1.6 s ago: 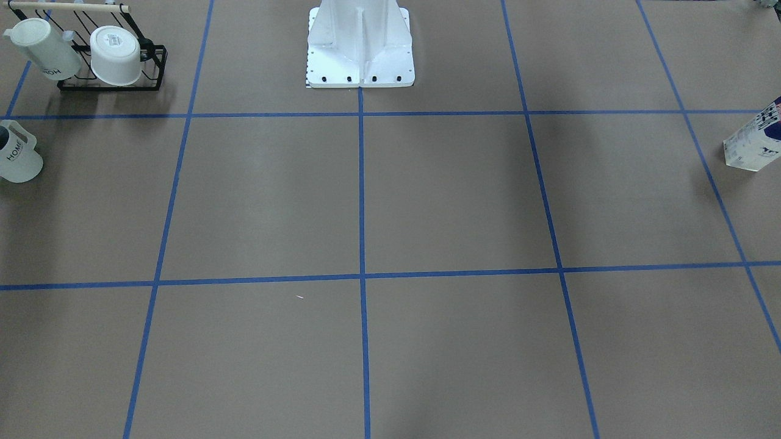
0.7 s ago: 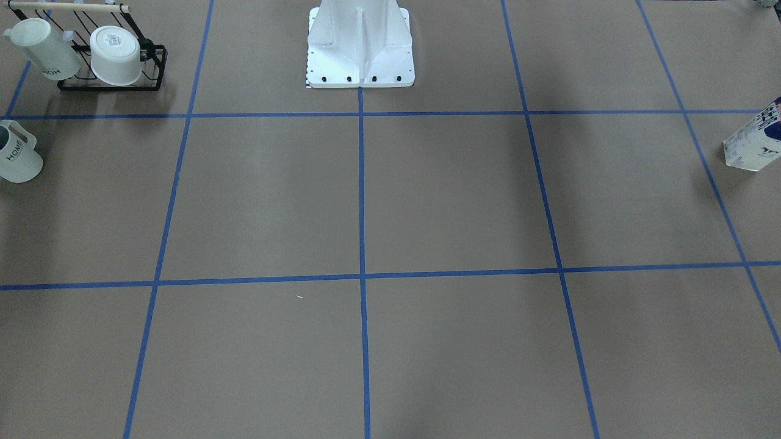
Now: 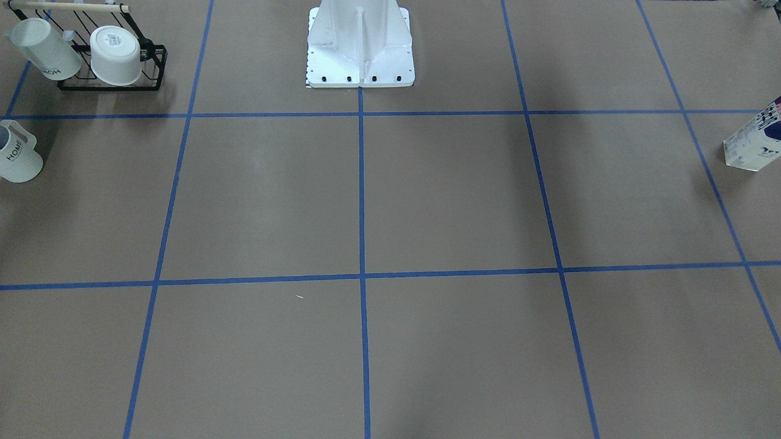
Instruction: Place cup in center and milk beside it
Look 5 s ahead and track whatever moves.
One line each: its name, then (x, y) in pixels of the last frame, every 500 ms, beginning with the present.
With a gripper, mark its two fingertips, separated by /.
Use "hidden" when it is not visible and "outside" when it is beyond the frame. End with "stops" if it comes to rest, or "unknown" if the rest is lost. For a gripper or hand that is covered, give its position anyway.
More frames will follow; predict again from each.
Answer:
white mug with HOME lettering: (17, 152) (18, 153) (18, 153) (21, 151) (48, 129) (160, 171) (315, 246) (373, 276) (379, 281) stops
left gripper: outside outside outside outside (33, 107)/(21, 119) (141, 158)/(129, 169) (304, 233)/(291, 242) (365, 265)/(354, 275) (369, 272)/(362, 285) (369, 277)/(365, 292) (363, 276)/(360, 292)

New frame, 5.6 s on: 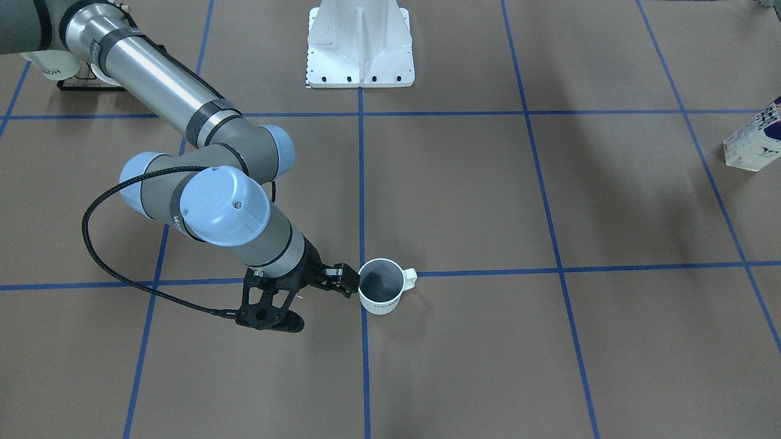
blue and white milk carton: (759, 138) (740, 165) (722, 193) (694, 220) (591, 246) (488, 272) (438, 285) stops
left gripper: (355, 276)/(353, 293) (309, 272)/(308, 289) (262, 268)/(264, 285) (217, 263)/(221, 281) (182, 253)/(186, 270) (147, 242)/(151, 260) (113, 240)/(118, 259) (83, 248)/(89, 266) outside outside outside
right gripper: outside outside outside (715, 195)/(753, 206) (599, 230)/(636, 238) (483, 266)/(518, 270) (493, 248)/(536, 252) (616, 185)/(675, 190) outside outside outside

